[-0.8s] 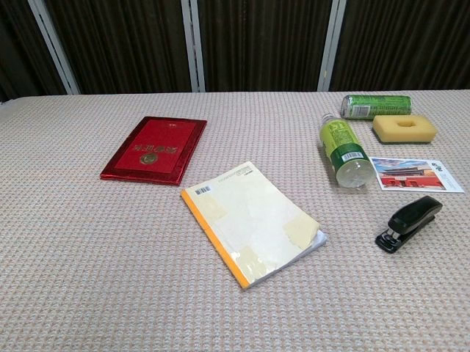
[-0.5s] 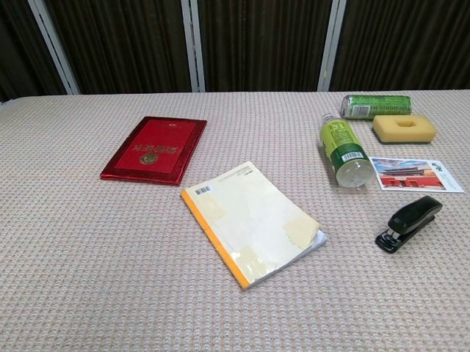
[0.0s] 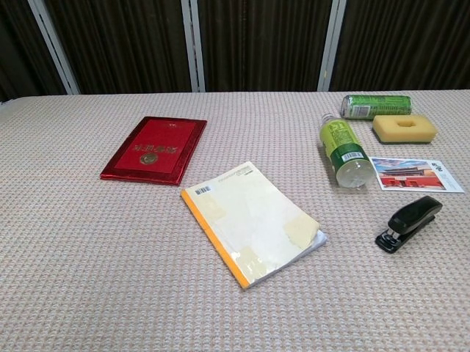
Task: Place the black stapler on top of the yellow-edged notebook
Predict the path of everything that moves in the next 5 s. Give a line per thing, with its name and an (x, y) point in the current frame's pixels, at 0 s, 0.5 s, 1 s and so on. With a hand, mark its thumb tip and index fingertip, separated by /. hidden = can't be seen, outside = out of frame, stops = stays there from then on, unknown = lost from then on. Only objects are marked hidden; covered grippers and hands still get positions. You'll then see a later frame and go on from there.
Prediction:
black stapler: (408, 224) (408, 224) (408, 224) (408, 224) (410, 225) (418, 229) (429, 232) (431, 218) (368, 211) (295, 211) (255, 215)
right robot hand: outside outside (431, 232)/(398, 185) (409, 244)/(380, 202) (401, 247)/(384, 218) (398, 245)/(394, 229) (402, 241)/(402, 227) (404, 227)/(404, 214) (335, 223)/(336, 211) (262, 225)/(262, 211) (224, 230)/(223, 214)
left robot hand: outside outside outside outside (4, 147)/(0, 110) (7, 152)/(0, 114) (8, 153)/(0, 115) (10, 151)/(0, 114) (13, 154)/(0, 116) (14, 156)/(0, 118) (10, 154)/(0, 116)

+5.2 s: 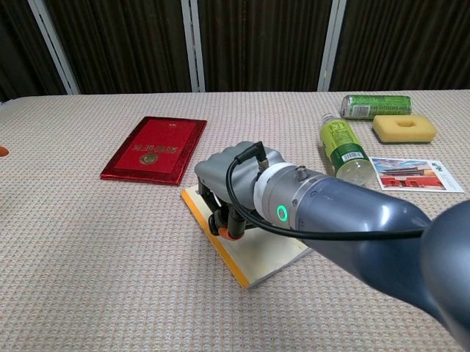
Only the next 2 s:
black stapler: (250, 216) (258, 221) stops
right robot hand: (219, 231)/(218, 215) (228, 235)/(226, 219) (236, 235)/(203, 183) (322, 205)/(276, 126) outside

